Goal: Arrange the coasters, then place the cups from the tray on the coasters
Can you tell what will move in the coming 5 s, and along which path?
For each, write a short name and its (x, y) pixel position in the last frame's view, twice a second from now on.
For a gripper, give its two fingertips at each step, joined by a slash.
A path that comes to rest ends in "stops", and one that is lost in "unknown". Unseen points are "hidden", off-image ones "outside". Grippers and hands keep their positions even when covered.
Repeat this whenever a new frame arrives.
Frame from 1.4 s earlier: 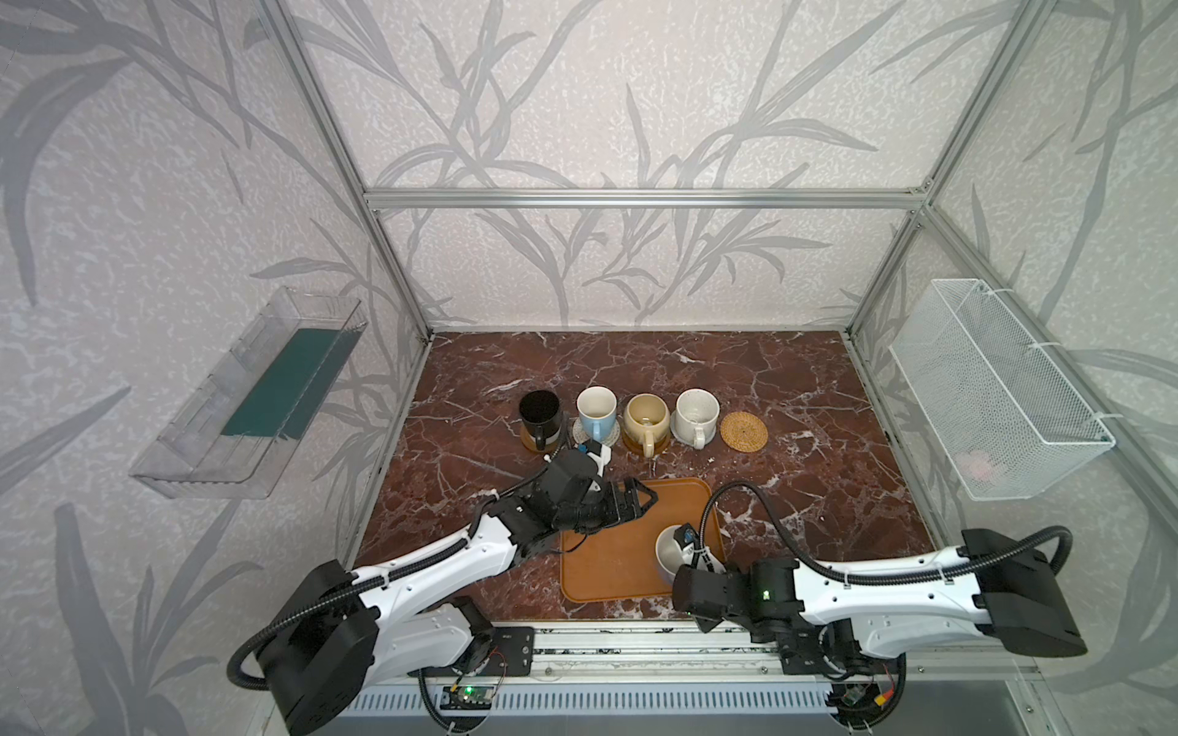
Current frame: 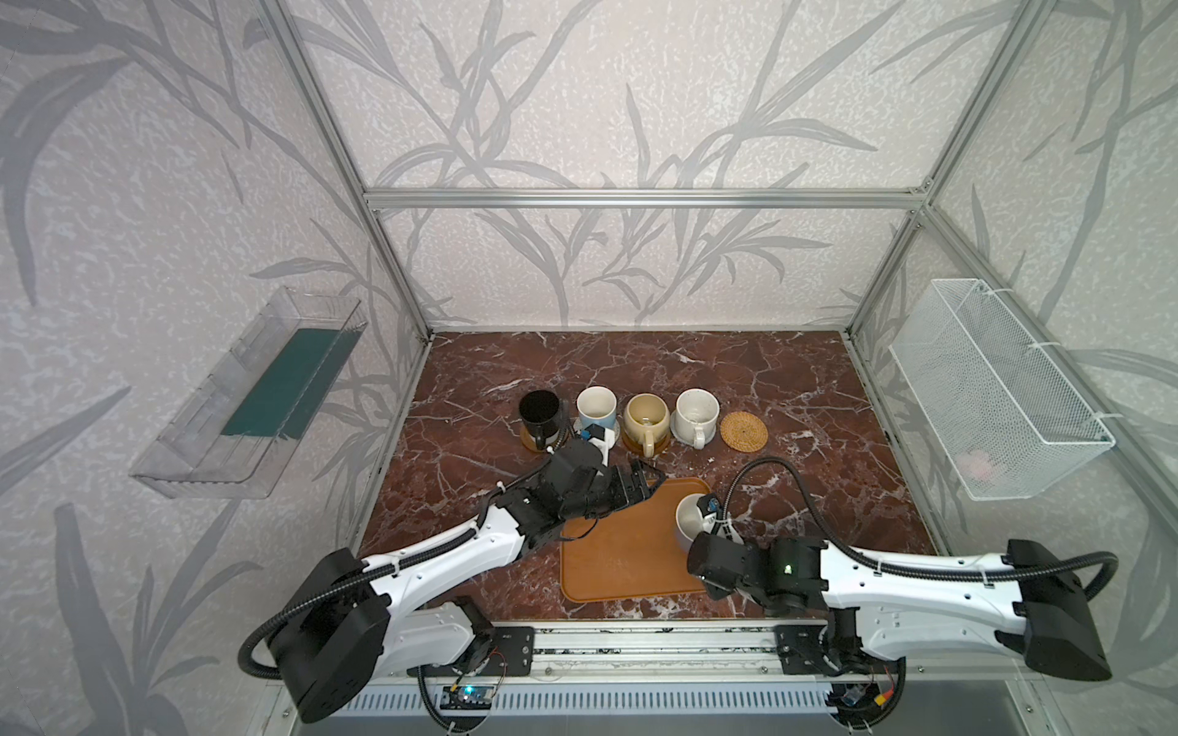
lavender mug with white interior: (696, 521) (722, 482) (740, 442) (748, 428) stops
robot's left gripper: (633, 492)/(665, 477) (644, 466)/(677, 451) (662, 443)/(698, 428) (674, 429)/(711, 415) (681, 424)/(719, 409) (681, 424)/(719, 410) (681, 426)/(720, 412) (681, 427)/(720, 412) (664, 429)/(704, 418) (564, 417)/(611, 414) (454, 440)/(502, 422)
robot's right gripper: (707, 557)/(714, 554) (725, 521)/(733, 520) (742, 476)/(750, 477) (750, 456)/(757, 458) (749, 443)/(756, 444) (747, 441)/(754, 442) (746, 442)/(753, 443) (744, 445)/(756, 445) (740, 440)/(772, 442) (759, 433)/(808, 437) (808, 435)/(859, 449)

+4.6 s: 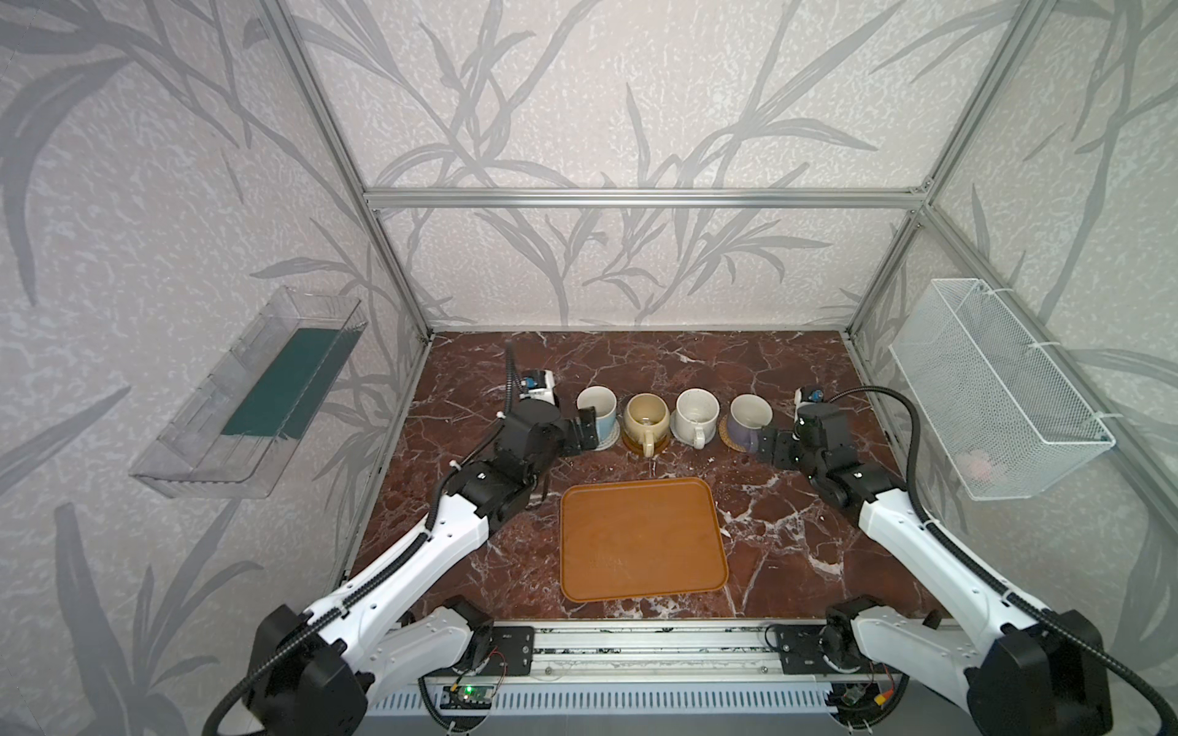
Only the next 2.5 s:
robot's left gripper: (541, 415)/(589, 410) (449, 442)/(498, 425) (439, 443)/(487, 429) (454, 437)/(499, 427) (462, 433)/(507, 426) (464, 432)/(508, 426)
robot's right gripper: (765, 434)/(814, 440) (808, 439)/(859, 453) (795, 430)/(844, 439) (781, 426)/(829, 432) (769, 428)/(815, 429) (763, 429)/(809, 428)

